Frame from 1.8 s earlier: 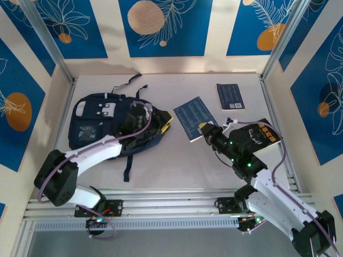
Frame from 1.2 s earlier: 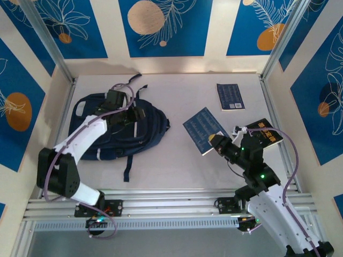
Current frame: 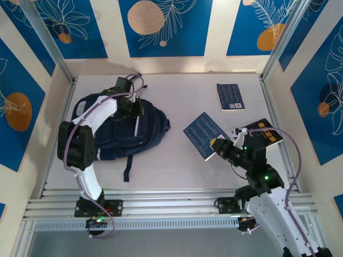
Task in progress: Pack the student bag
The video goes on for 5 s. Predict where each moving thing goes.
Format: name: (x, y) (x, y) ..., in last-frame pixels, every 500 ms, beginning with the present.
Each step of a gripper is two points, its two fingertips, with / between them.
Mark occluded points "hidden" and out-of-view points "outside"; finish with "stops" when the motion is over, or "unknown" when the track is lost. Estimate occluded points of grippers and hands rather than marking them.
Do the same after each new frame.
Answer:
navy blue backpack: (118, 126) (145, 126) (157, 125) (159, 124) (160, 123) (160, 122) (158, 122) (148, 124) (139, 126) (129, 128) (129, 128)
blue book with white text: (207, 136) (215, 132) (196, 136) hidden hidden hidden hidden hidden hidden hidden hidden
black book with orange title: (257, 137) (257, 137) (257, 137) (257, 137) (257, 137) (257, 137) (257, 137) (257, 137) (257, 137) (257, 137) (245, 139)
robot's left gripper: (142, 114)/(142, 114) (149, 104)/(149, 104) (153, 99)/(153, 99) (155, 97)/(155, 97) (156, 96)/(156, 96) (154, 95)/(154, 95) (144, 97)/(144, 97) (132, 99)/(132, 99) (140, 109)/(149, 108) (141, 108)/(150, 108) (144, 109)/(152, 108)
robot's right gripper: (212, 141)/(212, 142) (219, 137)/(221, 138) (204, 139)/(205, 140) (185, 139)/(185, 140) (149, 128)/(152, 129) (145, 120)/(159, 128) (170, 119)/(184, 127) (202, 119)/(218, 127) (248, 121)/(258, 139) (251, 130)/(257, 146) (242, 127)/(249, 139)

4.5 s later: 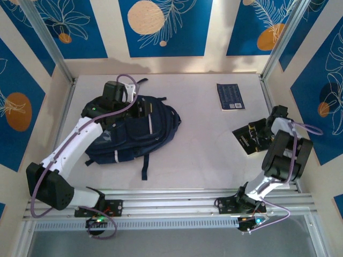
black book with orange title: (257, 137) (245, 139) (234, 142) (225, 145) (225, 144) (225, 144) (225, 144) (224, 142) (223, 143) (210, 127) (201, 117)
robot's left gripper: (141, 108)/(150, 108) (144, 109)/(152, 108) (144, 108)/(152, 108) (164, 110)/(173, 111) (197, 136)/(204, 138) (205, 141)/(212, 143) (208, 141)/(216, 142) (208, 141)/(215, 142) (204, 141)/(212, 142) (178, 117)/(186, 115) (180, 119)/(186, 114)
robot's right gripper: (251, 130)/(257, 146) (242, 127)/(249, 139) (223, 136)/(231, 147) (235, 137)/(245, 152) (235, 137)/(241, 150) (233, 138)/(240, 152) (230, 138)/(237, 149) (227, 134)/(231, 143) (228, 140)/(229, 141) (216, 128)/(217, 129) (205, 115)/(206, 116)

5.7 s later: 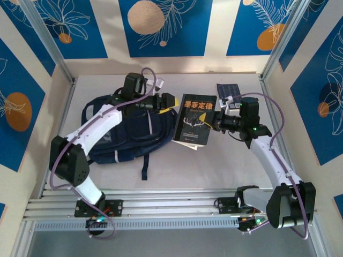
black book with orange title: (195, 120) (192, 121) (188, 122) (183, 113) (179, 102) (174, 92) (168, 91) (183, 98) (189, 114) stops
robot's left gripper: (172, 107)/(178, 104) (177, 108)/(180, 105) (179, 107)/(179, 106) (177, 104)/(178, 103) (166, 85)/(167, 84) (159, 86)/(159, 84) (151, 88)/(151, 86) (146, 104)/(153, 95) (160, 113)/(165, 106) (169, 106)/(169, 104) (168, 108)/(169, 106)
robot's right gripper: (200, 118)/(201, 119) (193, 120)/(193, 120) (194, 121)/(194, 122) (203, 119)/(212, 127) (182, 121)/(188, 134) (177, 104)/(179, 115) (179, 90)/(179, 94) (190, 96)/(190, 98) (200, 114)/(200, 115) (200, 113)/(200, 114) (199, 108)/(199, 116)

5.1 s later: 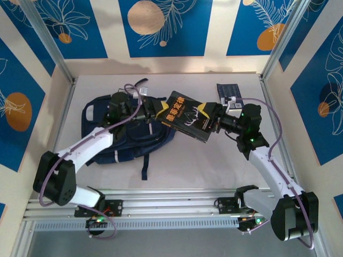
navy blue backpack: (129, 128) (129, 128) (129, 128) (129, 128) (129, 128) (137, 128) (146, 127) (156, 126) (162, 127) (163, 126) (165, 126)
black book with orange title: (189, 116) (188, 115) (191, 117) (197, 122) (204, 126) (206, 127) (208, 128) (209, 129) (199, 130) (186, 130) hidden
robot's left gripper: (168, 108)/(168, 107) (165, 107)/(165, 106) (164, 108)/(164, 107) (150, 109)/(156, 105) (144, 114)/(152, 112) (149, 115)/(154, 114) (153, 110)/(153, 110) (161, 104)/(161, 104) (159, 102)/(159, 102) (162, 102)/(162, 102) (164, 100)/(164, 100)
robot's right gripper: (198, 107)/(198, 116) (197, 114)/(196, 121) (197, 119)/(197, 121) (206, 123)/(206, 124) (212, 130)/(213, 132) (212, 133)/(214, 134) (215, 135)/(217, 136) (218, 133)/(220, 134) (208, 136)/(209, 137) (192, 132)/(193, 134) (169, 120)/(170, 122)

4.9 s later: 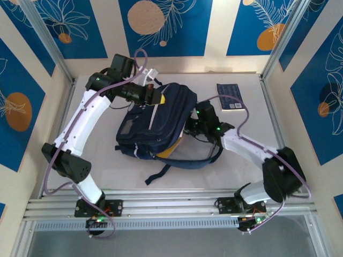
navy blue backpack: (165, 126) (166, 123) (165, 120) (148, 115) (141, 119) (138, 121) stops
navy book with barcode: (230, 97) (230, 97) (230, 97) (230, 97) (230, 97) (230, 97) (231, 97) (233, 97) (228, 109) (219, 126) (215, 132)
robot's left gripper: (164, 101)/(164, 101) (165, 99)/(165, 99) (157, 95)/(157, 95) (139, 89)/(139, 89) (149, 104)/(156, 101) (143, 111)/(150, 108) (145, 111)/(152, 107) (146, 111)/(152, 108) (150, 113)/(155, 110) (159, 123)/(165, 122) (173, 136)/(181, 134)
robot's right gripper: (173, 123)/(175, 124) (154, 112)/(163, 120) (166, 107)/(179, 114) (189, 106)/(203, 115) (210, 96)/(224, 102) (217, 100)/(229, 103) (221, 103)/(228, 105) (222, 103)/(222, 104) (218, 113)/(218, 113) (202, 143)/(202, 143) (207, 128)/(217, 136)

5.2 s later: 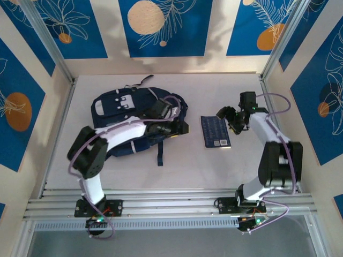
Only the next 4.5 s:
navy book with barcode: (215, 132) (213, 132) (211, 134) (211, 135) (211, 137) (210, 138) (209, 140) (208, 140) (206, 132) (204, 125)
robot's left gripper: (180, 134)/(188, 132) (195, 132)/(204, 129) (198, 131)/(207, 128) (201, 133)/(206, 131) (205, 133)/(212, 129) (212, 129)/(218, 125) (208, 134)/(216, 130) (199, 143)/(206, 140) (201, 141)/(201, 141) (196, 126)/(197, 126)
robot's right gripper: (219, 117)/(229, 127) (221, 119)/(231, 128) (213, 121)/(222, 131) (215, 124)/(222, 134) (214, 124)/(221, 134) (213, 124)/(220, 135) (212, 125)/(219, 136) (212, 126)/(218, 136) (211, 127)/(219, 137) (216, 118)/(225, 126)

